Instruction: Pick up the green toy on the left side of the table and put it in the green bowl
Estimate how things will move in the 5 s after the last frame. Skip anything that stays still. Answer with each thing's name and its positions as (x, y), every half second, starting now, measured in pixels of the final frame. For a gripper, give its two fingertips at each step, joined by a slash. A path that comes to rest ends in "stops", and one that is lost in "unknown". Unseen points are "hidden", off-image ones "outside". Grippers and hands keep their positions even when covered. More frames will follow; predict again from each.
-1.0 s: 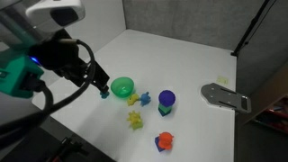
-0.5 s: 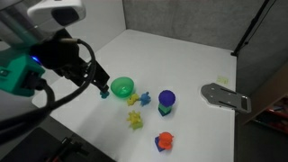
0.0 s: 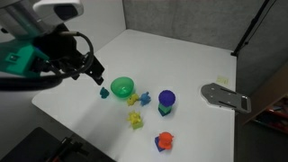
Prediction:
small teal toy: (104, 93) (104, 93) (104, 93) (104, 93) (104, 93) (104, 93) (104, 93) (104, 93) (104, 93) (104, 91) (104, 87)
gripper: (101, 85)/(79, 80) (91, 77)/(71, 71) (90, 76)/(71, 71) (89, 81)/(73, 76) (90, 86)/(75, 82) (95, 89)/(82, 86) (101, 88)/(89, 86) (103, 90)/(91, 88) (107, 91)/(96, 89) (106, 94)/(100, 93) (104, 91)/(103, 91)

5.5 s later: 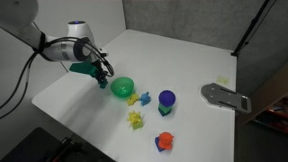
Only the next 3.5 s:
small teal toy: (103, 83) (109, 76) (118, 80) (124, 89) (126, 88) stops
gripper: (102, 83)/(101, 83) (106, 74)/(106, 74) (117, 79)/(117, 79) (126, 85)/(119, 82) (129, 81)/(118, 77) (130, 75)/(116, 70) (132, 70)/(116, 64) (131, 65)/(112, 58)

